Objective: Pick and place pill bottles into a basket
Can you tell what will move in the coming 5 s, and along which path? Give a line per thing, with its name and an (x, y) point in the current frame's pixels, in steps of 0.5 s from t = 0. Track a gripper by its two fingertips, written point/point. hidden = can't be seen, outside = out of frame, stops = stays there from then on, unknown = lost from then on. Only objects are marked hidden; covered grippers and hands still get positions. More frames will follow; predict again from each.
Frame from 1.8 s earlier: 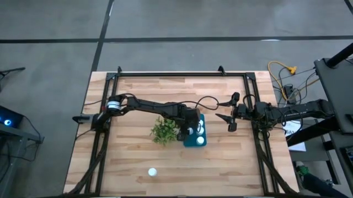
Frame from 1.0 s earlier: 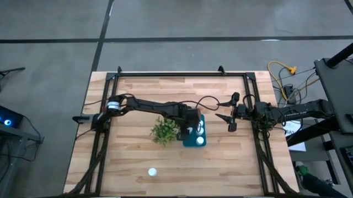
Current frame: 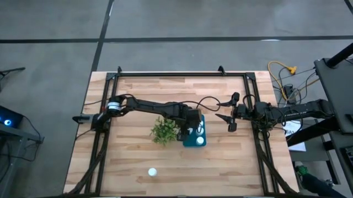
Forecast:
robot's left gripper: (190, 126)/(189, 132) (190, 125)/(189, 133) (190, 118)/(189, 127) (183, 125)/(181, 134) (171, 144)/(168, 154) (168, 152)/(164, 162) (160, 157)/(157, 168) (160, 164)/(157, 174) (159, 170)/(156, 180) (157, 169)/(154, 179) (156, 168)/(153, 177)
robot's right gripper: (215, 114)/(216, 105) (215, 114)/(216, 105) (215, 114)/(216, 105) (216, 113)/(217, 105) (216, 114)/(217, 106) (228, 115)/(228, 114) (229, 116)/(229, 116) stops

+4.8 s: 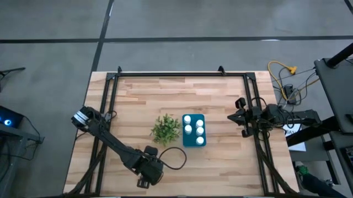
robot's left gripper: (156, 168)/(153, 178) (155, 169)/(152, 179) (155, 172)/(154, 177) (159, 170)/(157, 176) (165, 157)/(162, 162) (175, 148)/(172, 153) (185, 137)/(183, 142) (190, 136)/(188, 141) (193, 138)/(190, 143) (193, 138)/(190, 143) (190, 137)/(187, 142)

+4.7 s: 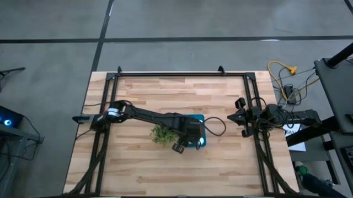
robot's left gripper: (192, 137)/(189, 142) (190, 137)/(187, 142) (190, 137)/(187, 143) (189, 136)/(186, 142) (190, 135)/(187, 142) (191, 132)/(188, 140) (185, 124)/(183, 133) (169, 113)/(168, 121) (148, 107)/(148, 116) (138, 108)/(138, 117) (136, 108)/(137, 116)

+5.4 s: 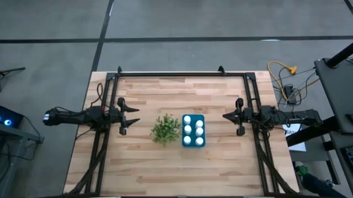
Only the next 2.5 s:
robot's left gripper: (139, 111)/(139, 119) (139, 119)/(139, 119) (141, 119)/(141, 120) stops

